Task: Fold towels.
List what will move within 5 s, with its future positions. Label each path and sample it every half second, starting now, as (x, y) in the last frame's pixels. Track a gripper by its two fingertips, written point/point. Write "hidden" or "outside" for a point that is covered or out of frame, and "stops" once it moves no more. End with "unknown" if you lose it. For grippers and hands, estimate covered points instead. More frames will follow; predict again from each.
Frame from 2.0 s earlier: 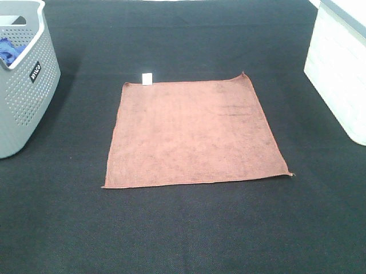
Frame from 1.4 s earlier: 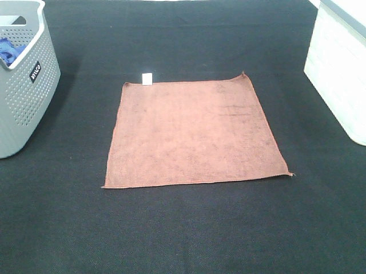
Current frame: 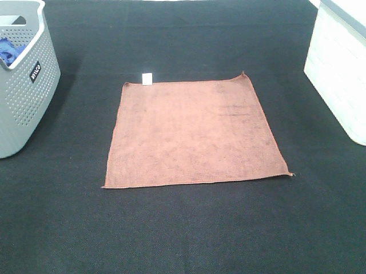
left gripper: outside outside outside outside outside outside outside outside (114, 158)/(86, 171) (139, 154)/(111, 166) (141, 160)/(133, 165)
right gripper: outside outside outside outside outside outside outside outside (265, 131)/(295, 144) (254, 140)/(284, 153) (261, 149)/(270, 154)

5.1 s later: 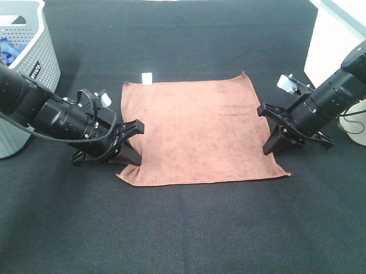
orange towel: (196, 134) (192, 143) (187, 153) (185, 134) (184, 128) (183, 122) (182, 118) (182, 118) (181, 118) (173, 115) (170, 114)
left gripper: (140, 163)/(138, 165) (123, 176)/(121, 179) (107, 190)/(104, 193) (110, 146)/(106, 149) (116, 132)/(102, 136) (122, 118)/(98, 123) (126, 111)/(96, 117) (126, 118)/(106, 124) (127, 115)/(124, 118) (136, 94)/(132, 97) (155, 81)/(149, 85)
right gripper: (264, 152)/(266, 154) (268, 159)/(271, 161) (272, 166)/(275, 169) (260, 124)/(264, 126) (252, 112)/(266, 118) (244, 100)/(268, 110) (238, 92)/(270, 105) stops

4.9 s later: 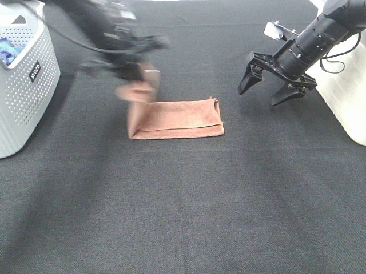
orange towel: (168, 114) (177, 115) (183, 116) stops
left gripper: (142, 79)/(139, 81) (189, 87)/(175, 96) (217, 86)/(194, 97) (170, 64)/(149, 72) (154, 65)/(134, 72) (146, 68)/(125, 74) (136, 69)/(114, 73) (103, 43)/(74, 43) outside outside outside
right gripper: (240, 93)/(272, 104) (239, 94)/(272, 106) (235, 91)/(266, 105) (187, 77)/(215, 94) (183, 88)/(206, 105) (200, 88)/(223, 104) (218, 81)/(243, 97) (244, 54)/(274, 68) (275, 52)/(320, 55) outside outside

